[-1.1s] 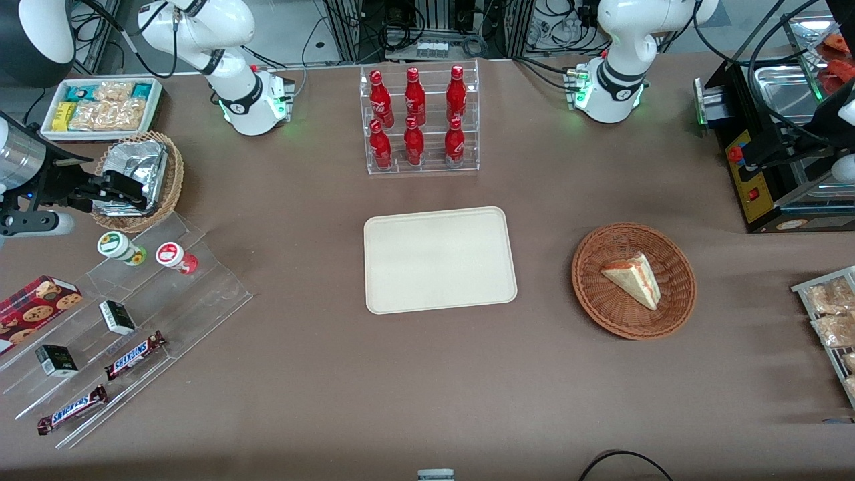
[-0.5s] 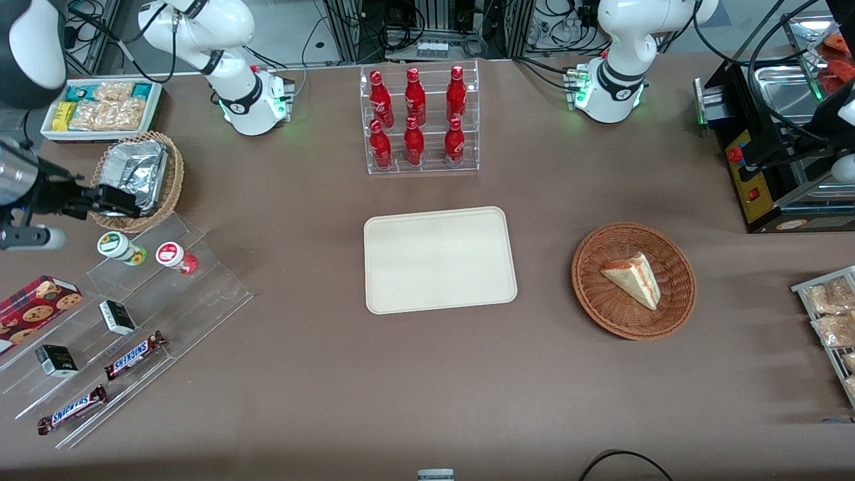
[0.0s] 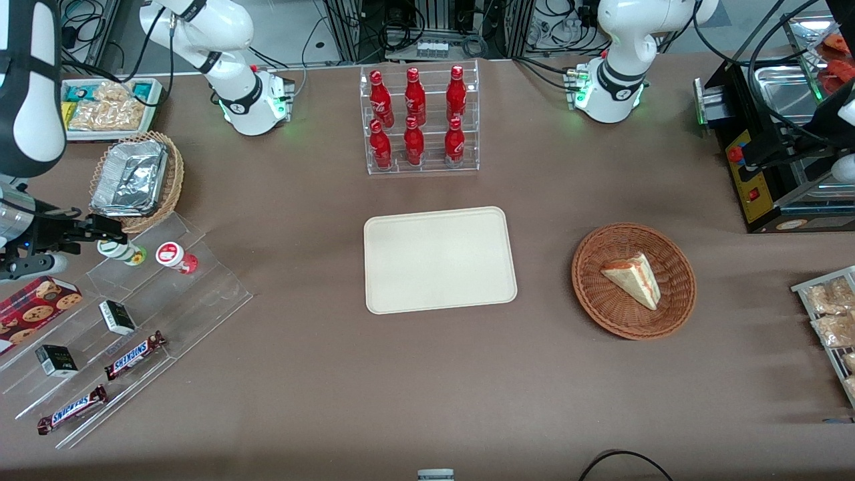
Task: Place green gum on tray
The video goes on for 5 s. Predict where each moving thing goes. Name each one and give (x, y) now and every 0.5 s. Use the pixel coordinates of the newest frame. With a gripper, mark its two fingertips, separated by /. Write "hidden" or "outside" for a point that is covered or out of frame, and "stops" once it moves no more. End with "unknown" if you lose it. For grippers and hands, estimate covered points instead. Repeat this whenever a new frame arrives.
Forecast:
green gum bottle with white lid: (120, 249) (120, 249) (120, 249) (122, 249) (126, 249) (130, 246) (135, 244) (187, 239) hidden hidden hidden
gripper: (82, 249)/(125, 240) (72, 260)/(112, 238) (85, 259)/(122, 234) (97, 263)/(133, 239) (98, 261)/(133, 238) (108, 257)/(130, 243) (102, 252)/(126, 236) (194, 241)/(220, 228) (325, 243)/(351, 238) (413, 258)/(436, 258) (426, 253)/(448, 255)

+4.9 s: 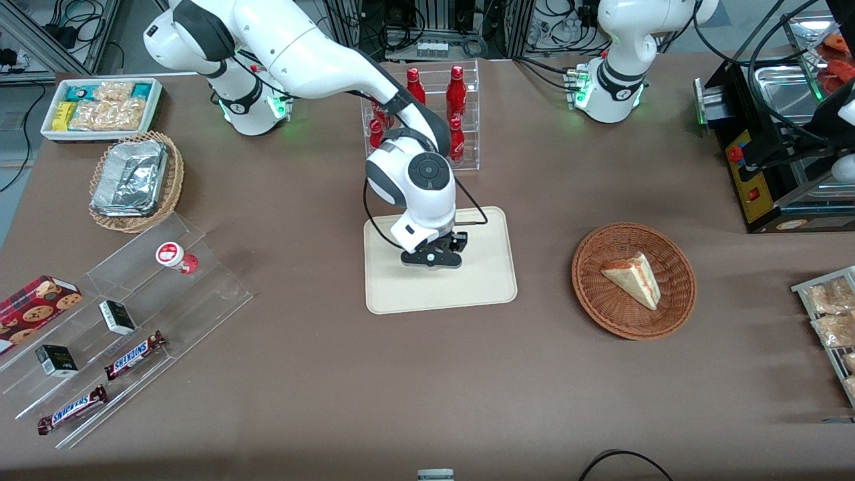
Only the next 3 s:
gripper: (427, 253)/(449, 254) (427, 251)/(448, 253) (427, 249)/(448, 251) (417, 251)/(452, 255) (357, 244)/(399, 247) (219, 225)/(267, 226) (114, 209)/(164, 212)

